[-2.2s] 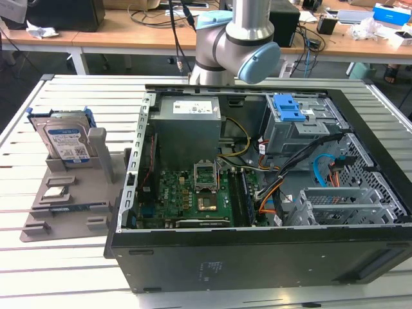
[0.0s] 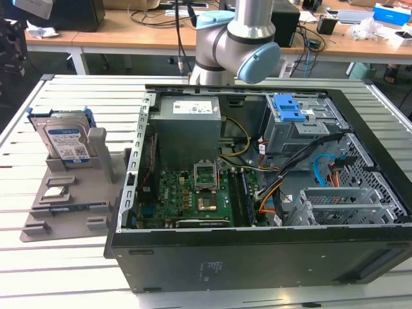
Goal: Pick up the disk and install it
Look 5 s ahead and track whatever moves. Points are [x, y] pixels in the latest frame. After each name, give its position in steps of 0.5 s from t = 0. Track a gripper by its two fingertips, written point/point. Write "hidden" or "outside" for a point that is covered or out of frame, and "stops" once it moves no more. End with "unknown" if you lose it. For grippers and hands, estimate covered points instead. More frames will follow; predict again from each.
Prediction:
black two-finger gripper: [3, 89]/[22, 75] [8, 96]/[26, 82] [14, 104]/[29, 89] [20, 110]/[34, 95] [22, 112]/[36, 97] [24, 114]/[37, 99] [26, 117]/[39, 101] [29, 120]/[42, 105] [33, 120]/[45, 105] [37, 119]/[49, 104] [41, 119]/[52, 104]

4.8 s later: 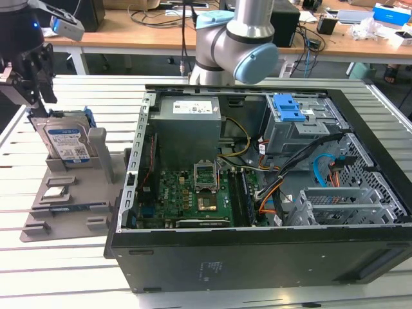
black two-finger gripper: [40, 118]/[51, 103] [43, 120]/[53, 105] [46, 122]/[56, 108] [50, 124]/[58, 110] [53, 126]/[61, 113] [54, 130]/[61, 117] [55, 135]/[62, 122] stops

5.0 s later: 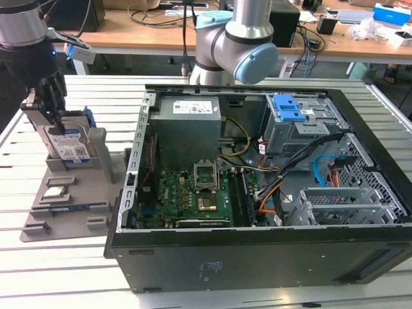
hard disk in blue caddy: [66, 138] [66, 137] [66, 136] [66, 136] [66, 136] [66, 136] [65, 133] [64, 130] [63, 128] [61, 125] [60, 121]
black two-finger gripper: [57, 135]/[62, 124] [57, 134]/[61, 125] [57, 133]/[61, 126] [57, 133]/[61, 126] [57, 133]/[61, 126] [57, 132]/[61, 125] [56, 131]/[60, 123] [54, 127]/[58, 120] [53, 123]/[57, 116] [51, 120]/[55, 113] [49, 115]/[53, 108]

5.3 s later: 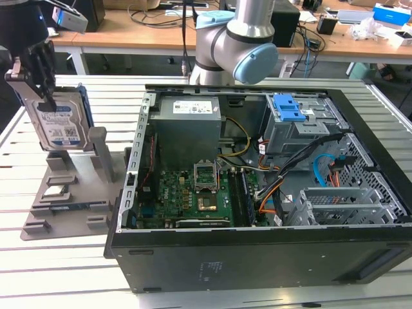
hard disk in blue caddy: [59, 118] [57, 115] [56, 112] [55, 109] [54, 106] [53, 103] [52, 99] [50, 95] [48, 89] [46, 84] [44, 80]
black two-finger gripper: [47, 111]/[51, 104] [45, 108]/[50, 101] [43, 104]/[48, 97] [42, 100]/[46, 93] [41, 98]/[45, 91] [39, 94]/[44, 87] [38, 90]/[42, 83] [35, 85]/[40, 78] [33, 79]/[38, 72] [31, 74]/[36, 67] [29, 69]/[34, 62]

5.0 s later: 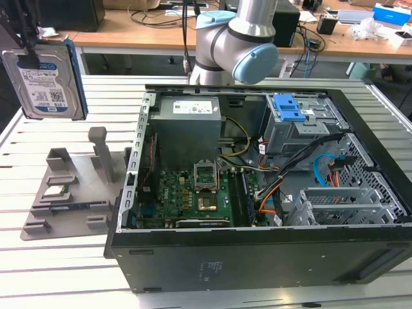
hard disk in blue caddy: [44, 80] [44, 78] [43, 76] [42, 74] [41, 73] [41, 71] [41, 70] [40, 67] [38, 61] [36, 56] [34, 50]
black two-finger gripper: [29, 69]/[34, 62] [28, 67]/[33, 60] [27, 64]/[32, 57] [26, 62]/[31, 55] [26, 61]/[31, 54] [25, 59]/[30, 52] [25, 58]/[30, 51] [23, 55]/[29, 48] [21, 48]/[26, 41] [18, 41]/[23, 35] [15, 35]/[20, 29]

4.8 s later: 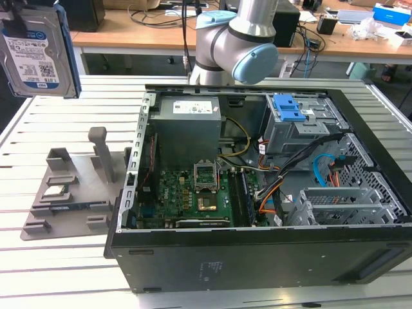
hard disk in blue caddy: [35, 52] [33, 47] [30, 40] [28, 32] [26, 25] [25, 20] [30, 20] [37, 20] [49, 20] [61, 20] [73, 20]
black two-finger gripper: [16, 37]/[21, 31] [14, 32]/[19, 25] [10, 24]/[15, 17] [6, 14]/[12, 8] outside outside outside outside outside outside outside

